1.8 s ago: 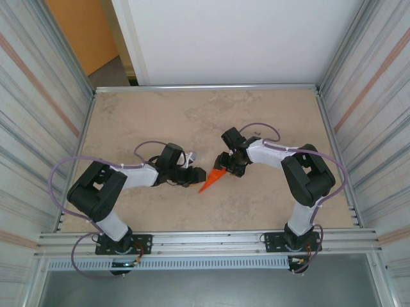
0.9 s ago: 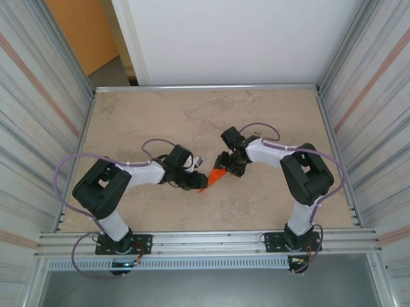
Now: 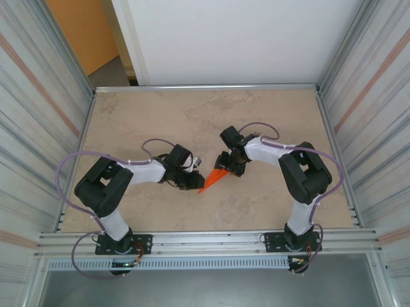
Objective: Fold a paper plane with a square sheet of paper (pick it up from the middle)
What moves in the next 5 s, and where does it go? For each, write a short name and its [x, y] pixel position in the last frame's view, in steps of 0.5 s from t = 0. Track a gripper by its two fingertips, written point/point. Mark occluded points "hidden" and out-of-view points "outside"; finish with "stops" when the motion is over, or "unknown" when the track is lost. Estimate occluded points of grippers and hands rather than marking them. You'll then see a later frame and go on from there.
robot's left gripper: [202, 188]/[205, 187] [202, 188]/[204, 188] [200, 182]/[205, 181] [212, 180]/[214, 179] [213, 181]/[214, 180] stops
robot's right gripper: [219, 170]/[230, 174] [219, 171]/[231, 175] [219, 171]/[231, 175] [219, 171]/[231, 175] [219, 171]/[231, 175] [219, 171]/[231, 175] [219, 172]/[231, 175] [221, 166]/[235, 171] [219, 163]/[223, 164] [218, 168]/[218, 168] [218, 171]/[219, 171]

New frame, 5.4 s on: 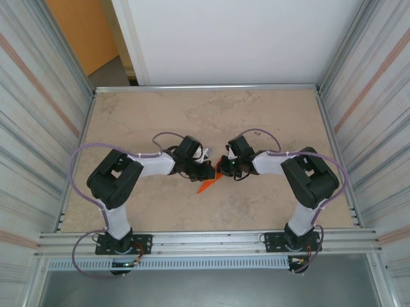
robot's left gripper: [216, 178]/[216, 178] [214, 182]/[214, 182] [206, 186]/[207, 186] [199, 193]/[199, 193] [199, 185]/[200, 184] [205, 182]/[205, 182] [203, 185]/[203, 185] [203, 185]/[204, 184] [204, 185]/[204, 185] [202, 175]/[208, 174] [169, 168]/[185, 163]
robot's right gripper: [217, 171]/[218, 171] [217, 170]/[217, 170] [215, 170]/[216, 170] [215, 170]/[216, 170] [214, 171]/[214, 171] [211, 173]/[211, 173] [211, 177]/[211, 177] [216, 173]/[216, 173] [232, 162]/[232, 163] [235, 155]/[243, 157] [209, 165]/[225, 169]

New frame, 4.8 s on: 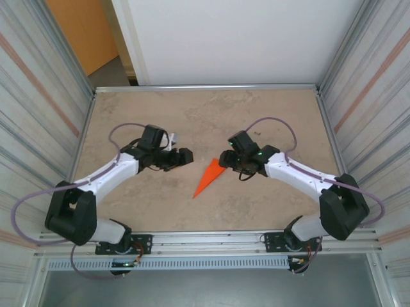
orange paper plane: [211, 175] [211, 175] [211, 175] [211, 175] [211, 177] [210, 171] [197, 169] [198, 175] stops
robot's left gripper: [182, 165]/[194, 161] [162, 170]/[179, 164] [160, 170]/[178, 165] [160, 172]/[178, 166] [161, 172]/[178, 166] [160, 172]/[178, 166] [165, 171]/[179, 165] [180, 178]/[188, 174] [188, 179]/[194, 176] [192, 176]/[193, 176] [191, 174]/[191, 174]
robot's right gripper: [223, 161]/[238, 165] [203, 166]/[219, 171] [207, 170]/[220, 174] [212, 172]/[221, 174] [215, 176]/[220, 178] [215, 167]/[216, 167] [203, 165]/[203, 166] [203, 172]/[204, 172] [204, 173]/[205, 173] [204, 172]/[207, 173] [209, 172]/[209, 172]

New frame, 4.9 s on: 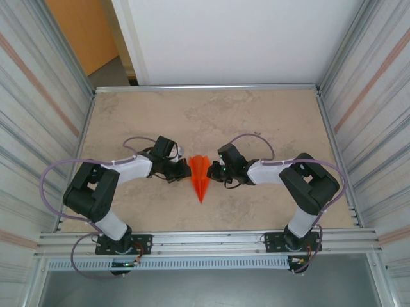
orange paper plane: [200, 175] [200, 168] [201, 167] [201, 167] [201, 168] [201, 169] [201, 169] [200, 169] [200, 169] [201, 168] [206, 161]
robot's right gripper: [208, 174]/[208, 174] [212, 163]/[213, 164] [212, 167]/[214, 168] [202, 170]/[210, 171] [195, 174]/[205, 175] [192, 176]/[203, 176] [194, 175]/[207, 175] [192, 175]/[207, 174] [194, 176]/[204, 175] [198, 176]/[203, 175] [198, 177]/[203, 176]

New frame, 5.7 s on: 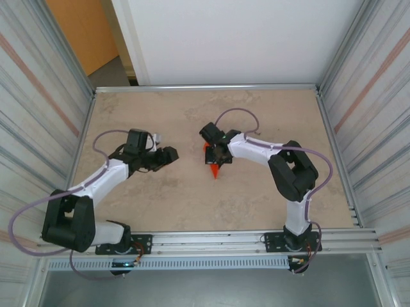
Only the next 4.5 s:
orange paper plane: [214, 152] [221, 143] [227, 135] [227, 134] stops
robot's left gripper: [169, 162]/[179, 157] [158, 168]/[173, 160] [157, 169]/[173, 161] [157, 169]/[173, 161] [157, 162]/[174, 154] [137, 141]/[158, 135] [116, 151]/[139, 147] [123, 145]/[145, 146] [126, 142]/[147, 144] [127, 142]/[148, 144]
robot's right gripper: [215, 160]/[215, 160] [226, 142]/[228, 142] [225, 144]/[231, 144] [223, 140]/[232, 140] [223, 133]/[236, 133] [265, 120]/[289, 126] [299, 150]/[320, 160] [286, 142]/[307, 149] [277, 141]/[298, 145] [277, 141]/[298, 145]

